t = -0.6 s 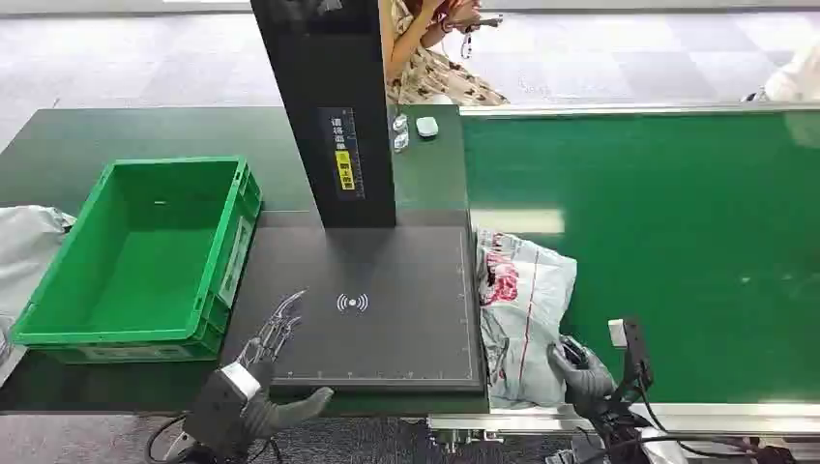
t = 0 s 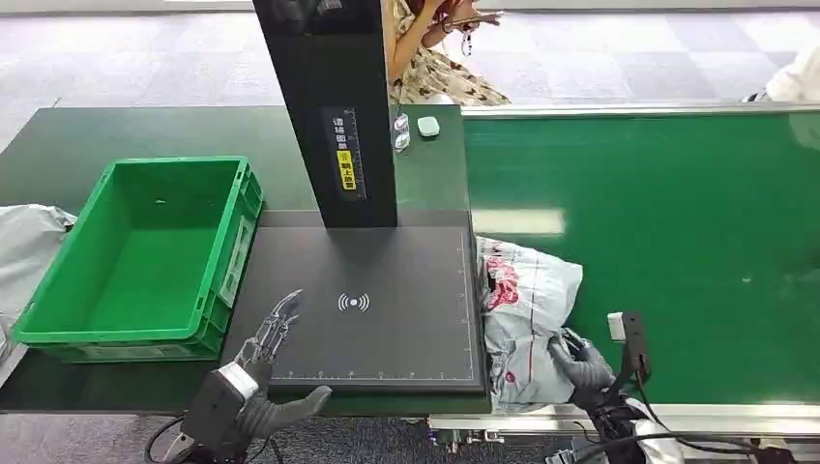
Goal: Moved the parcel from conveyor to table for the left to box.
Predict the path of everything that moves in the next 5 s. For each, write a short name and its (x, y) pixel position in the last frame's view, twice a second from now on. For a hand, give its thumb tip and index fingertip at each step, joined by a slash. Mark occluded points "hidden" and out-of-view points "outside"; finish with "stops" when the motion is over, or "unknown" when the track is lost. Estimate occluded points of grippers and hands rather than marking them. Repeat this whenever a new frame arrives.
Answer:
grey mailer bag with red print: (527, 322) (489, 302) (451, 282) (413, 261) (392, 266) (401, 287) (401, 287) (401, 287) (401, 287) (404, 287) (409, 287)
plain grey mailer bag: hidden hidden hidden (817, 279) (813, 286) (809, 291) (805, 296) (801, 302) (798, 307) (795, 311) (791, 314)
left robot hand: (328, 390)/(302, 290) (329, 388)/(303, 288) (331, 386)/(303, 286) (332, 385)/(304, 285) (327, 378)/(297, 281) (326, 389)/(297, 291) (351, 385)/(332, 285) (389, 296)/(389, 203) (385, 290)/(400, 208) (383, 316)/(406, 253) (384, 319)/(401, 277)
right robot hand: (552, 342)/(562, 331) (510, 307)/(521, 295) (468, 271)/(480, 259) (427, 236)/(438, 223) (398, 259)/(403, 233) (493, 286)/(462, 236) (594, 307)/(550, 238) (605, 302)/(565, 238) (615, 302)/(578, 239) (619, 304)/(583, 243) (620, 306)/(586, 246)

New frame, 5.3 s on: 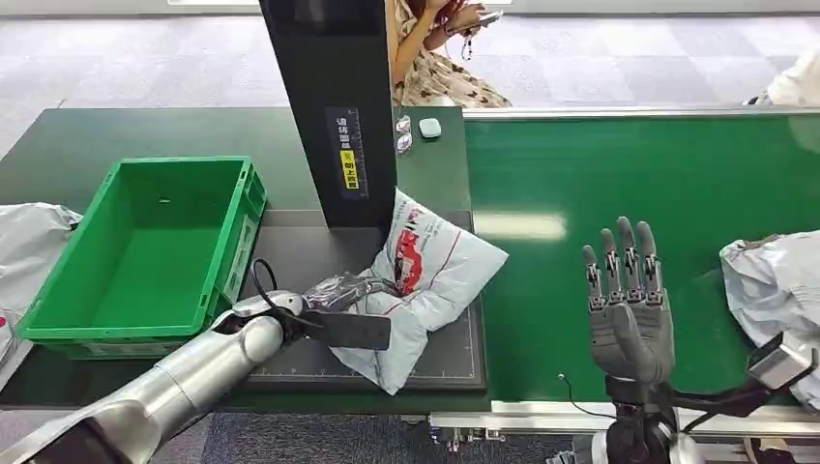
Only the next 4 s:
grey mailer bag with red print: (413, 287) (385, 279) (325, 265) (182, 240) (101, 218) (110, 223) (131, 244) (133, 251) (133, 251)
plain grey mailer bag: (789, 315) (784, 316) (778, 317) (770, 317) (762, 318) (754, 319) (745, 319) (736, 321) (728, 322)
left robot hand: (384, 320)/(398, 291) (354, 303)/(351, 273) (294, 283)/(268, 256) (162, 271)/(104, 261) (91, 251)/(35, 225) (115, 237)/(85, 198) (148, 246)/(97, 202) (126, 270)/(22, 284) (202, 317)/(102, 250)
right robot hand: (621, 308)/(588, 247) (625, 322)/(595, 263) (634, 340)/(605, 279) (637, 355)/(606, 289) (632, 350)/(600, 283) (628, 337)/(596, 271) (627, 336)/(597, 273) (620, 345)/(612, 287) (605, 341)/(657, 301)

